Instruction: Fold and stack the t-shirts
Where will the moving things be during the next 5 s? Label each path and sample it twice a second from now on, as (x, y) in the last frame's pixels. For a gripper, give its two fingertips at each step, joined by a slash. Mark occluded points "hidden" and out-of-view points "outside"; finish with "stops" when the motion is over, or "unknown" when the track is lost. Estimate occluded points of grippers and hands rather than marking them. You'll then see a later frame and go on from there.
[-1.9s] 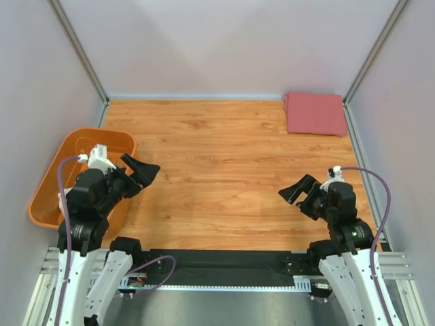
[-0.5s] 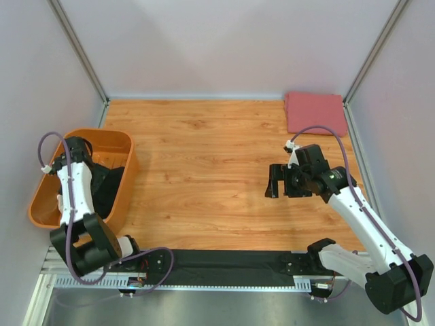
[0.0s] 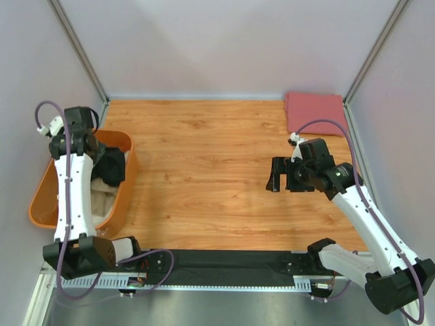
black t-shirt: (103, 167) (80, 153) (105, 176) (105, 177) (105, 177) (105, 177) (105, 175) (108, 143) (192, 196) (207, 207) (209, 207)
beige t-shirt: (91, 194) (92, 185) (88, 193) stops
robot's left gripper: (95, 158)/(95, 158) (60, 143)/(60, 143) (82, 171)/(82, 171) (95, 175)/(101, 169) (88, 195)/(100, 185) (85, 208)/(97, 198) (92, 190)/(92, 190) (98, 112)/(98, 112) (172, 147)/(178, 143) (192, 208)/(198, 207) (209, 220)/(215, 218)
robot's right gripper: (267, 188)/(290, 187) (268, 187)/(291, 190) (271, 190)/(295, 192) (268, 191)/(292, 193) (267, 191)/(290, 193) (265, 190)/(288, 193) (265, 190)/(288, 193) (263, 190)/(287, 194) (263, 191)/(285, 196) (234, 209)/(252, 212) (225, 184)/(238, 183)

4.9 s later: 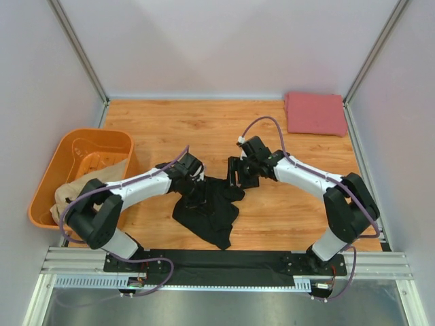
black t-shirt: (209, 207) (209, 208) (222, 191) (224, 204) (229, 209) (234, 212) (234, 212) (232, 206) (231, 196) (236, 179) (236, 179)
robot's left gripper: (207, 214)/(213, 213) (215, 222)/(217, 221) (199, 201)/(199, 201) (156, 175)/(156, 175) (155, 176)/(171, 177) (172, 221)/(187, 221) (186, 228)/(190, 227) (186, 204)/(186, 204) (190, 118)/(190, 118) (164, 153)/(181, 154) (172, 209)/(184, 208)
robot's right gripper: (226, 188)/(240, 188) (230, 188)/(235, 187) (263, 176)/(263, 176) (304, 171)/(304, 171) (286, 174)/(301, 179) (274, 189)/(289, 194) (273, 185)/(285, 189) (283, 186)/(283, 186) (297, 153)/(297, 153) (285, 162)/(294, 167) (284, 206)/(294, 212)

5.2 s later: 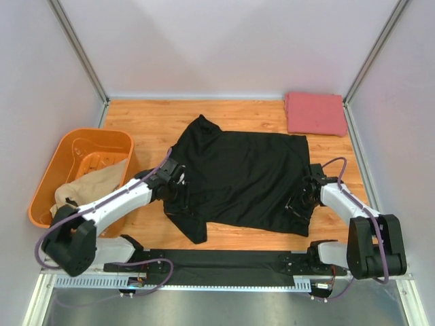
black t-shirt: (236, 179) (234, 177) (234, 175) (235, 175) (235, 175) (235, 175) (235, 175) (235, 174) (235, 174) (241, 165) (252, 150)
robot's left gripper: (181, 214)/(191, 213) (189, 192)/(197, 191) (193, 207)/(199, 207) (195, 218)/(200, 219) (198, 219)/(204, 220) (199, 219)/(201, 220) (196, 213)/(196, 213) (195, 207)/(195, 207) (193, 208)/(193, 208) (181, 166)/(181, 166) (153, 74)/(153, 74)
robot's right gripper: (283, 216)/(291, 221) (280, 201)/(287, 206) (291, 200)/(305, 208) (291, 207)/(305, 216) (290, 207)/(304, 215) (290, 207)/(304, 215) (303, 211)/(310, 219) (304, 212)/(309, 219) (302, 211)/(304, 214) (313, 176)/(313, 176) (335, 123)/(335, 123)

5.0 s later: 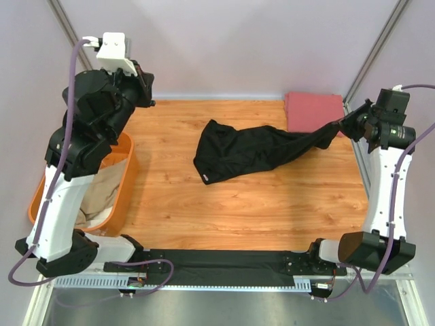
black t-shirt: (252, 149) (255, 152) (256, 152) (256, 153) (256, 153) (256, 153) (255, 153) (246, 141) (231, 109) (220, 82) (219, 80)
robot's left gripper: (153, 74)/(153, 74) (210, 159)/(219, 159) (226, 154)/(231, 153) (223, 157)/(229, 157) (224, 162)/(229, 161) (227, 160)/(229, 160) (223, 153)/(223, 153) (200, 94)/(200, 94) (153, 27)/(153, 27) (129, 18)/(129, 18) outside
robot's right gripper: (335, 124)/(335, 124) (319, 171)/(319, 171) (314, 179)/(314, 179) (314, 179)/(314, 179) (314, 179)/(314, 179) (314, 179)/(314, 179) (313, 180)/(313, 180) (323, 151)/(323, 151) (331, 76)/(331, 76) (332, 55)/(332, 55) (331, 32)/(331, 32)

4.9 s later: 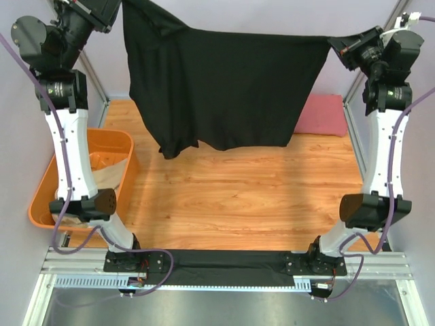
black t-shirt: (217, 83) (228, 68) (214, 79) (209, 156) (219, 184) (220, 185) (220, 184) (220, 172) (220, 164) stops
robot's left gripper: outside outside (121, 39)/(121, 39) (152, 195)/(152, 195) (132, 214)/(142, 202) (170, 171)/(181, 167) (182, 162)/(192, 159) (182, 143)/(193, 139) (164, 179)/(173, 176) (161, 204)/(165, 203) (144, 197)/(149, 195)
robot's right gripper: (333, 39)/(333, 39) (331, 16)/(331, 16) (316, 80)/(316, 80) (285, 203)/(285, 203) (289, 202)/(301, 210) (275, 159)/(285, 163) (279, 157)/(286, 159) (276, 142)/(287, 145) (284, 177)/(291, 179) (245, 201)/(253, 203) (191, 224)/(198, 225)

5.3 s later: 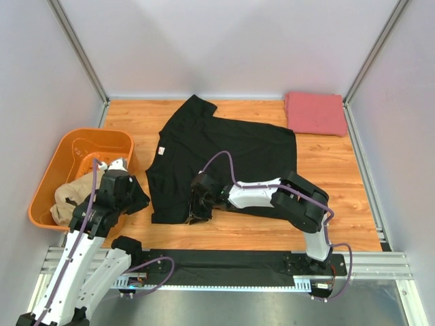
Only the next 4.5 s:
black t-shirt: (220, 164) (220, 165) (220, 166) (221, 167) (226, 168) (235, 168) stops
robot's left gripper: (143, 200)/(148, 198) (146, 202)/(151, 200) (160, 203)/(166, 200) (172, 202)/(179, 200) (183, 201)/(193, 198) (170, 208)/(179, 203) (173, 233)/(180, 228) (180, 234)/(180, 234) (178, 232)/(178, 232) (179, 230)/(179, 230)
robot's right gripper: (184, 221)/(190, 222) (191, 222)/(191, 222) (197, 226)/(200, 226) (253, 196)/(262, 199) (281, 191)/(290, 196) (288, 190)/(300, 196) (288, 193)/(300, 199) (294, 197)/(305, 204) (305, 209)/(311, 216) (304, 216)/(308, 221)

